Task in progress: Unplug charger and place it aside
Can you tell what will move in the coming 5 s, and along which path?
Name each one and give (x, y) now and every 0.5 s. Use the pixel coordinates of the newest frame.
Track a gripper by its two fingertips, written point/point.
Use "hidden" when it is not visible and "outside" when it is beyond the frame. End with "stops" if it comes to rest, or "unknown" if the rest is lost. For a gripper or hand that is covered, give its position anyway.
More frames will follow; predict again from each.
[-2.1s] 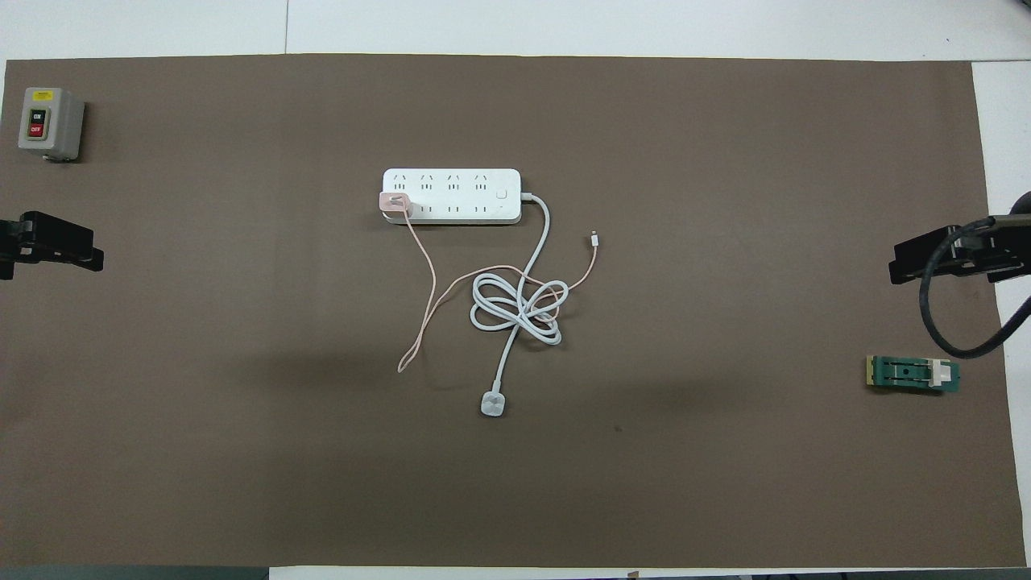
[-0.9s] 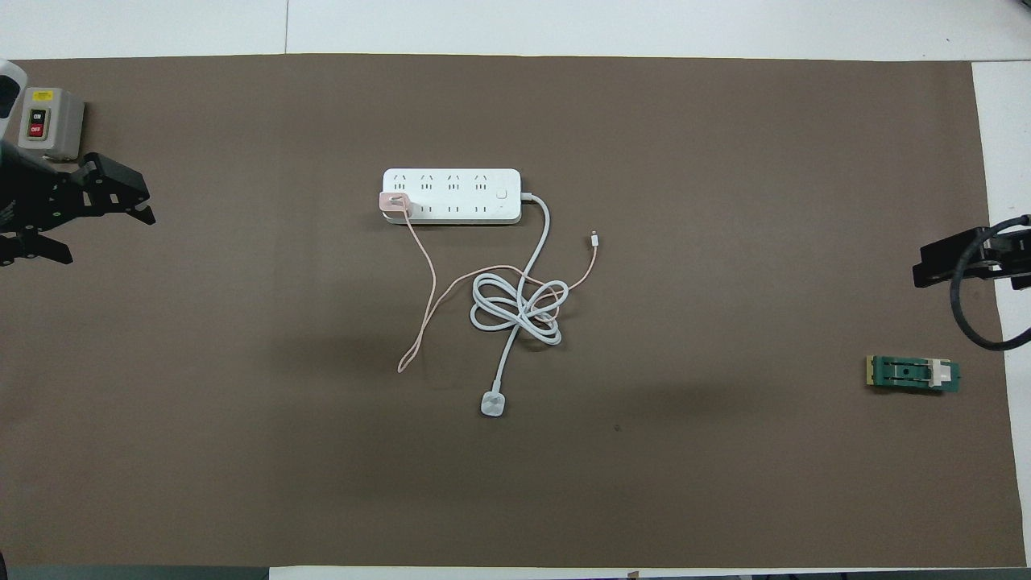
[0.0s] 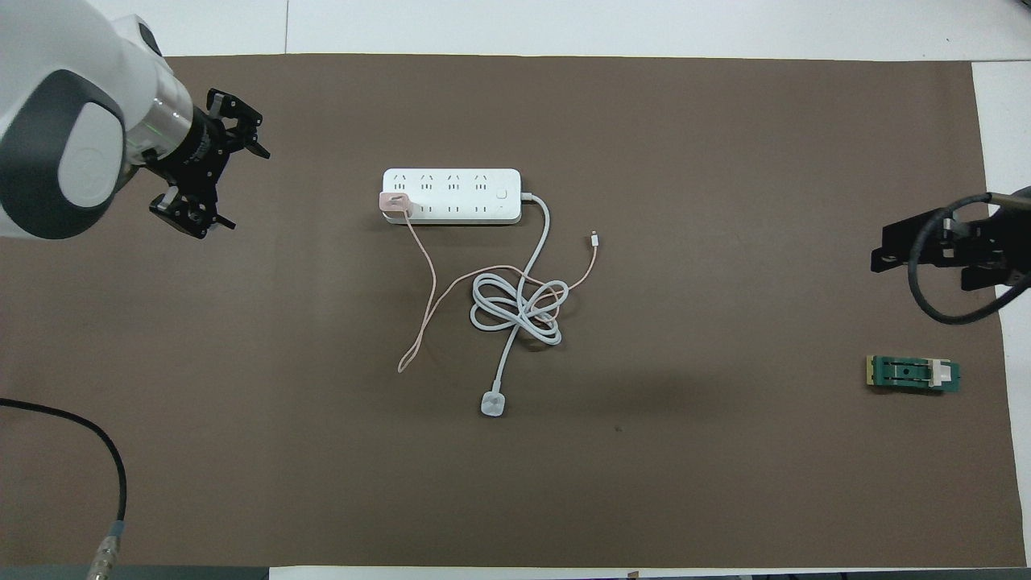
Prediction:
robot's left gripper: (263, 155)/(233, 220) (268, 149)/(266, 214) (313, 143)/(322, 203) (351, 143)/(361, 201) (370, 158)/(378, 213) (382, 165)/(389, 220) (385, 176)/(391, 230) (389, 182)/(395, 235) stops
robot's right gripper: (945, 280)/(863, 259) (729, 275)/(676, 221) (599, 257)/(578, 193) (533, 231)/(527, 172) (513, 205)/(509, 148) (495, 214)/(491, 162) (492, 216)/(488, 163) (487, 222)/(482, 170) stops

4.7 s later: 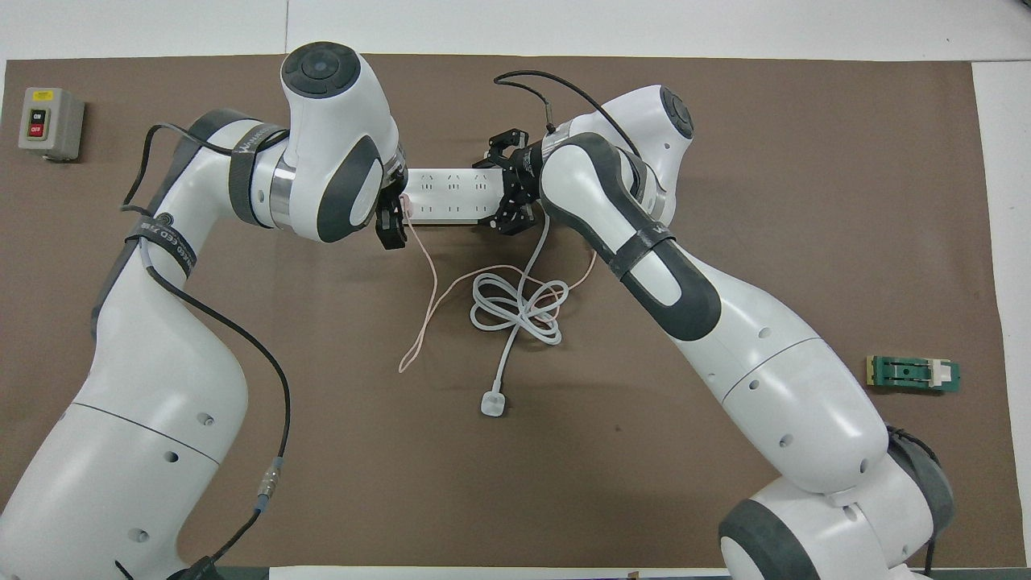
pink charger: (393, 201) (393, 201) (393, 201) (393, 201) (394, 203) (395, 205) (389, 208) (370, 217) (332, 226) (242, 245) (180, 271)
robot's left gripper: (393, 182)/(399, 235) (393, 181)/(399, 236) (390, 187)/(395, 242) (391, 192)/(395, 242) (392, 197)/(393, 217) (392, 197)/(392, 215) (387, 197)/(387, 215) (384, 198)/(380, 216) (333, 222)/(317, 234) (241, 251)/(220, 257) (184, 260)/(163, 265)
robot's right gripper: (482, 220)/(477, 171) (482, 220)/(477, 171) (482, 220)/(477, 171) (482, 220)/(477, 171) (482, 220)/(477, 171) (482, 220)/(477, 171) (482, 220)/(477, 171) (482, 220)/(477, 171) (480, 222)/(474, 169) (495, 206)/(489, 151) (550, 184)/(541, 125)

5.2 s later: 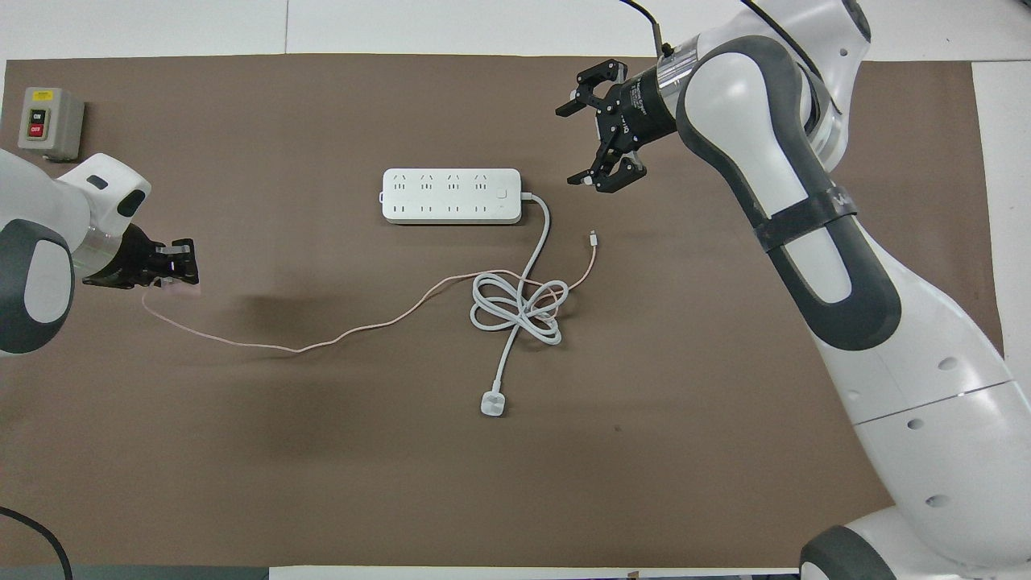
pink charger: (182, 282) (199, 296) (201, 303) (198, 315) stops
robot's left gripper: (189, 275)/(168, 279) (215, 288)/(196, 291) (211, 296)/(194, 299) (194, 298)/(144, 305) (151, 276)/(94, 284) (90, 251)/(20, 269) (55, 260)/outside (73, 272)/outside (125, 257)/(41, 272) (143, 256)/(59, 267) (136, 256)/(52, 268)
robot's right gripper: (571, 179)/(561, 117) (655, 174)/(630, 106) (773, 181)/(719, 125) (904, 165)/(826, 144) (1008, 194)/(915, 196) outside/(943, 282) outside/(951, 274) outside/(945, 274) outside/(942, 276) stops

